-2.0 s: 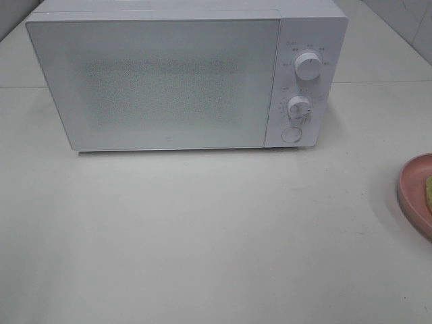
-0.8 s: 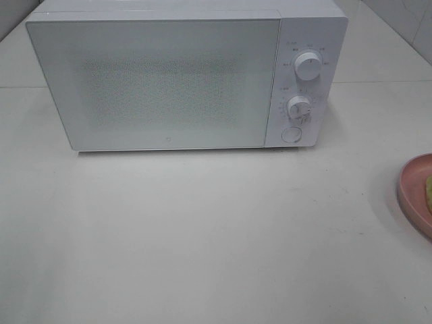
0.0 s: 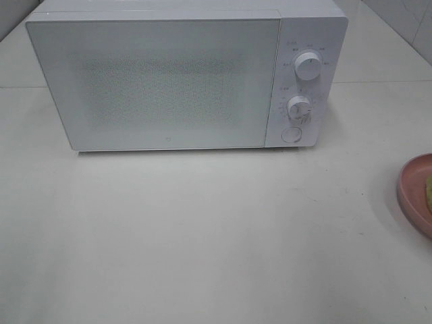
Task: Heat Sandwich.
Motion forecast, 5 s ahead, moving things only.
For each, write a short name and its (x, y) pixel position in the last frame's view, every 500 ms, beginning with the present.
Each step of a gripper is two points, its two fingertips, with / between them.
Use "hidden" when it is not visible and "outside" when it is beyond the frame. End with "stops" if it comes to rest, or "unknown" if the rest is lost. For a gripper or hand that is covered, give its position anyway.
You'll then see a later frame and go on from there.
black robot gripper: outside outside (358, 108)/(379, 95) (330, 141)/(340, 114) (300, 177)/(311, 146) (294, 178)/(306, 150) (319, 157)/(324, 131) (327, 180)/(330, 136) (329, 168)/(328, 155) (314, 166)/(313, 160) (301, 162)/(300, 156)

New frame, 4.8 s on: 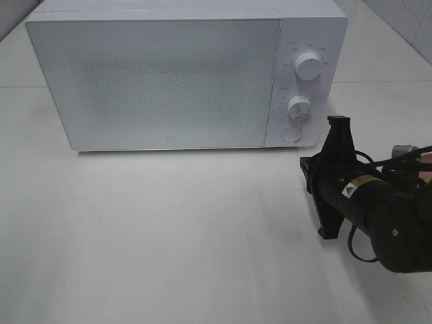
white microwave door: (161, 84) (161, 84) (161, 84) (161, 84) (159, 89) (138, 112) (104, 145) (94, 152) stops
black robot gripper: (303, 166)/(302, 161) (298, 155)/(297, 150) (294, 144)/(293, 139) (290, 138)/(290, 134) (287, 138)/(287, 133) (285, 138)/(285, 133) (285, 138)/(285, 133) (285, 139)/(285, 135) (291, 151)/(292, 147) (301, 174)/(293, 143) (332, 208)/(326, 166)

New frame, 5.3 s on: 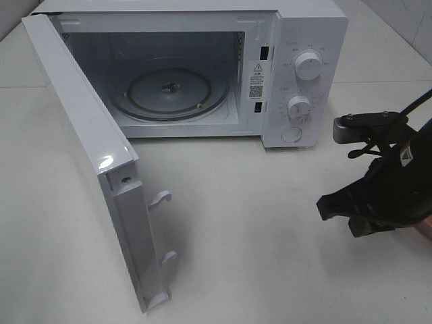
black robot gripper: (358, 232)/(361, 197) (381, 242)/(391, 206) (372, 221)/(400, 189) (404, 197)/(431, 178) (403, 204)/(427, 185) (403, 210)/(423, 193) (403, 215)/(419, 200) (408, 216)/(418, 205) (413, 217)/(419, 209) (416, 216)/(421, 209) (412, 210)/(418, 205)

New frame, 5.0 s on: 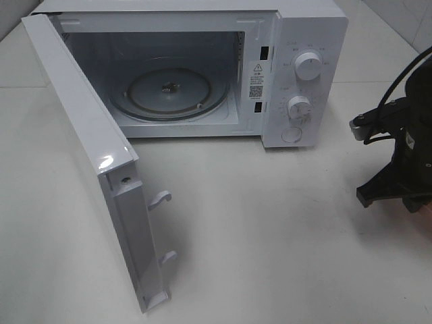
pink plate: (431, 192) (431, 190) (426, 191) (421, 191) (398, 192) (370, 192) (343, 193) (318, 181) (293, 168) (270, 158) (254, 157)
sandwich: hidden hidden hidden (425, 181) (402, 178) (374, 175) (346, 171) (321, 160) (297, 149) (274, 139) (254, 138)
black robot gripper: (412, 210)/(418, 205) (404, 217)/(409, 211) (391, 221)/(396, 214) (378, 225)/(383, 218) (359, 229)/(364, 221) (339, 233)/(343, 224) (319, 236)/(323, 227) (311, 227)/(315, 217) (304, 218)/(307, 208) (297, 209)/(300, 198) (292, 200)/(294, 189)

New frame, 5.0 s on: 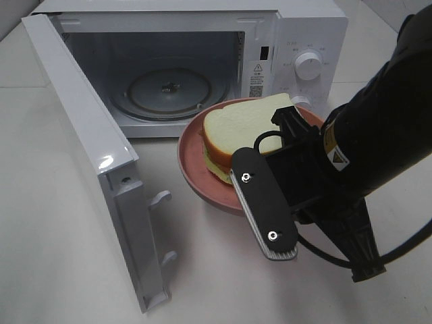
pink plate: (254, 157) (235, 148) (217, 139) (200, 130) (185, 123) (171, 116) (162, 109) (163, 103) (162, 95) (162, 89) (166, 89)
sandwich: (254, 138) (236, 130) (218, 123) (201, 115) (187, 109) (173, 102) (165, 96) (167, 91) (166, 84) (166, 79) (170, 79)
black robot gripper: (292, 200)/(294, 189) (276, 189)/(279, 179) (261, 179)/(263, 169) (245, 168)/(247, 159) (226, 158)/(228, 149) (207, 148)/(209, 139) (193, 139)/(195, 131) (187, 131)/(189, 124) (180, 123)/(181, 116) (176, 117)/(178, 109) (179, 115)/(180, 108)

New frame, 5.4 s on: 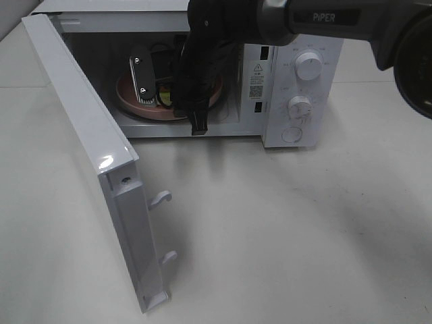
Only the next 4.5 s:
black robot gripper: (180, 114)/(182, 107) (185, 119)/(187, 104) (190, 125)/(192, 101) (207, 137)/(209, 105) (227, 149)/(230, 112) (257, 169)/(261, 127) (296, 193)/(307, 144) (356, 220)/(382, 160) (427, 252)/(431, 192) outside

